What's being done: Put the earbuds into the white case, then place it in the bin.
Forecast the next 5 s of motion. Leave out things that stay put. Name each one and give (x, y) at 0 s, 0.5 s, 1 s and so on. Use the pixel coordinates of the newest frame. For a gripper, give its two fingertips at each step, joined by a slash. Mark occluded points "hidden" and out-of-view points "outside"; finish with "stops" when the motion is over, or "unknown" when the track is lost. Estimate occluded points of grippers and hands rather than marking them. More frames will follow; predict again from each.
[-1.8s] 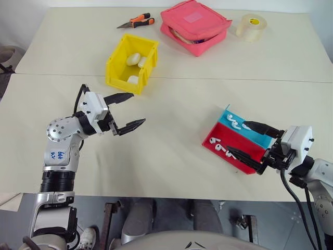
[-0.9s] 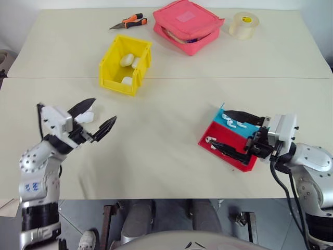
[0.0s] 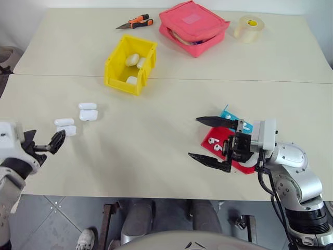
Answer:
white earbud charging case: (65, 128) (65, 128) (65, 128) (65, 134) (107, 122) (149, 114) (174, 120) (198, 126) (196, 128) (194, 130) (193, 128)
white earbud: hidden hidden hidden hidden (231, 155) (231, 155) (231, 155) (231, 155) (231, 155) (231, 155) (232, 145)
left gripper: (36, 130)/(65, 130) (45, 129)/(72, 131) (54, 129)/(79, 132) (58, 136)/(80, 138) (101, 120)/(119, 131) (144, 108)/(160, 128) (169, 112)/(183, 135) (194, 115)/(206, 143) (192, 118)/(205, 145) (191, 120)/(203, 148) (190, 119)/(201, 146)
right gripper: (196, 119)/(188, 153) (195, 118)/(187, 151) (195, 116)/(185, 149) (195, 116)/(186, 148) (212, 118)/(200, 150) (227, 126)/(214, 155) (233, 136)/(220, 162) (240, 146)/(226, 168) (235, 146)/(225, 163) (232, 148)/(225, 159) (232, 140)/(227, 147)

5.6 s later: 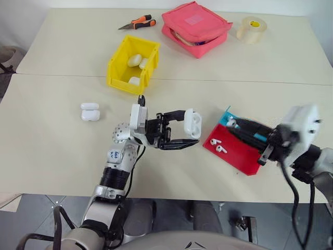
white earbud charging case: (193, 124) (197, 118) (199, 114) (198, 114) (197, 110) (189, 113) (177, 121) (178, 122) (180, 125) stops
white earbud: (233, 123) (221, 104) (206, 100) (206, 107) (211, 167) hidden hidden hidden hidden hidden hidden
left gripper: (190, 114)/(199, 141) (194, 110)/(203, 135) (196, 107)/(206, 132) (195, 107)/(205, 132) (194, 104)/(205, 128) (186, 106)/(198, 130) (175, 113)/(186, 136) (175, 115)/(187, 137) (177, 117)/(189, 140) stops
right gripper: (234, 119)/(228, 128) (222, 98)/(215, 106) (207, 94)/(199, 101) (208, 94)/(197, 109) (204, 99)/(190, 123) (248, 115)/(229, 138) (283, 148)/(263, 171) (242, 137)/(229, 159) (229, 143)/(220, 158) (222, 144)/(216, 155) (220, 144)/(214, 153)

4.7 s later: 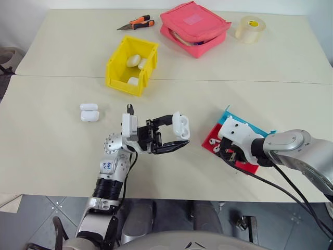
white earbud charging case: (181, 126) (181, 126) (181, 125) (181, 124) (180, 124) (180, 124) (181, 121) (182, 118) stops
white earbud: (218, 149) (216, 149) (215, 149) (214, 149) hidden hidden hidden hidden (189, 102) (185, 107) (186, 110)
left gripper: (178, 118)/(190, 141) (178, 118)/(190, 141) (178, 117)/(190, 140) (178, 117)/(190, 139) (177, 117)/(189, 139) (177, 117)/(189, 139) (178, 114)/(189, 137) stops
right gripper: (221, 144)/(215, 154) (219, 144)/(214, 153) (217, 143)/(211, 152) (215, 143)/(208, 152) (216, 144)/(210, 152) (216, 147)/(212, 153) (207, 126)/(202, 133) (198, 106)/(192, 113) (189, 94)/(183, 102) (185, 99)/(180, 106) (187, 101)/(181, 109)

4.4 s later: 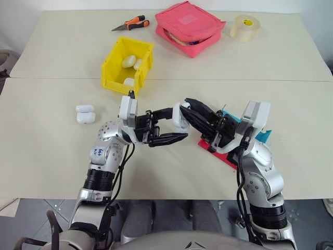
white earbud charging case: (181, 117) (182, 118) (183, 118) (183, 115) (176, 124) (176, 127) (178, 126) (181, 126) (182, 125) (182, 124) (184, 122)
white earbud: (185, 106) (186, 109) (187, 112) (187, 109) (180, 118) (180, 122) (182, 120) (184, 120) (185, 119) (185, 118) (188, 116)
white earbud: hidden hidden hidden hidden (246, 127) (246, 127) (246, 127) (246, 127) (246, 127) (245, 127) (244, 119)
left gripper: (178, 112)/(188, 134) (179, 113)/(189, 135) (180, 113)/(191, 135) (180, 109)/(191, 132) (174, 116)/(184, 140) (174, 119)/(184, 143) (176, 119)/(186, 142) (178, 118)/(189, 142) (178, 118)/(190, 141) (179, 117)/(191, 140) (181, 114)/(193, 138)
right gripper: (185, 99)/(180, 106) (186, 100)/(181, 109) (187, 102)/(182, 112) (186, 102)/(177, 127) (251, 129)/(235, 155) (290, 136)/(270, 159) (261, 114)/(249, 135) (249, 118)/(243, 137) (245, 122)/(241, 133) (245, 123)/(242, 130) (244, 115)/(240, 123)

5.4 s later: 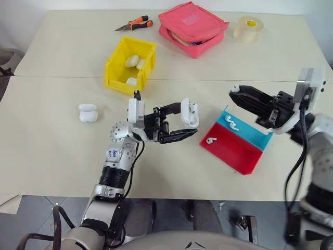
white earbud charging case: (189, 113) (189, 113) (189, 113) (188, 115) (182, 120) (176, 126) (181, 133) (178, 127) (136, 99) (121, 52) (126, 71)
white earbud: (193, 108) (193, 108) (193, 107) (191, 109) (185, 115) (180, 121) hidden hidden hidden hidden hidden
white earbud: (235, 89) (220, 99) (205, 109) (194, 117) (186, 124) (179, 131) hidden hidden hidden hidden hidden
left gripper: (186, 106)/(198, 130) (186, 106)/(198, 129) (187, 106)/(197, 129) (185, 108)/(195, 131) (180, 112)/(187, 135) (175, 117)/(179, 140) (182, 123)/(183, 144) (178, 117)/(182, 139) (132, 94)/(145, 107) (113, 47)/(132, 53) (119, 48)/(140, 58)
right gripper: (237, 85)/(229, 94) (222, 96)/(214, 103) (207, 106)/(200, 113) (199, 114)/(192, 122) (209, 122)/(201, 135) (219, 129)/(209, 147) (203, 132)/(199, 140) (208, 126)/(206, 131) (228, 108)/(211, 132) (226, 102)/(206, 128) (224, 102)/(203, 128)

